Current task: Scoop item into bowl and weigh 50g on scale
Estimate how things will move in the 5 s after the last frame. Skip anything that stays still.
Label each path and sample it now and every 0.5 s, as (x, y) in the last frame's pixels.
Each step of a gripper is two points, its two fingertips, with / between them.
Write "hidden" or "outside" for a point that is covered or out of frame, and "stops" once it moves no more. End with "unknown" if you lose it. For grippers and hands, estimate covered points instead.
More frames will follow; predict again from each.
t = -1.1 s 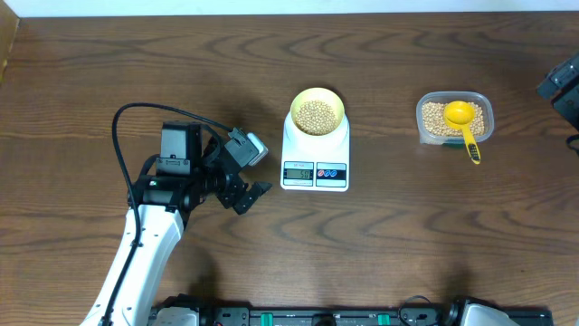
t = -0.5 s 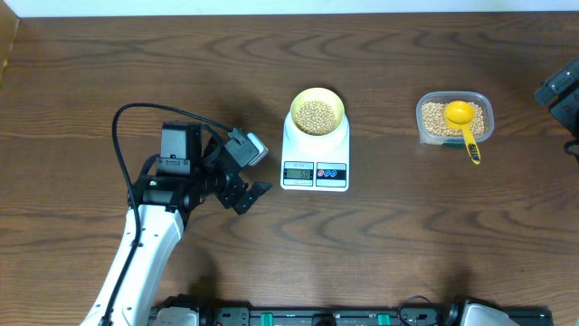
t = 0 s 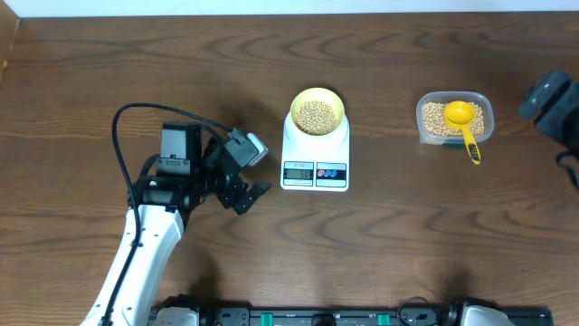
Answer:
robot's left gripper: (243, 152)/(269, 186) (243, 152)/(269, 186) (243, 152)/(269, 186) (243, 152)/(269, 186) (243, 152)/(269, 186) (243, 152)/(269, 186) (243, 152)/(269, 186) (243, 152)/(269, 186) (242, 152)/(268, 187) (218, 131)/(255, 164) (165, 165)/(215, 168)
robot's right gripper: (531, 89)/outside (524, 123)/outside (467, 159)/(532, 160) (437, 181)/(494, 174) (430, 186)/(484, 179) stops

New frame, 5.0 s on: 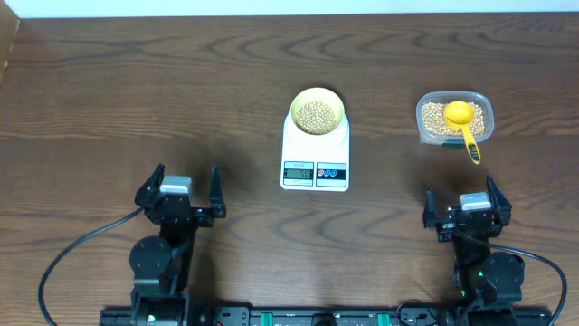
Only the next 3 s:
robot's left gripper: (165, 165)/(215, 168) (165, 180)/(214, 181) stops

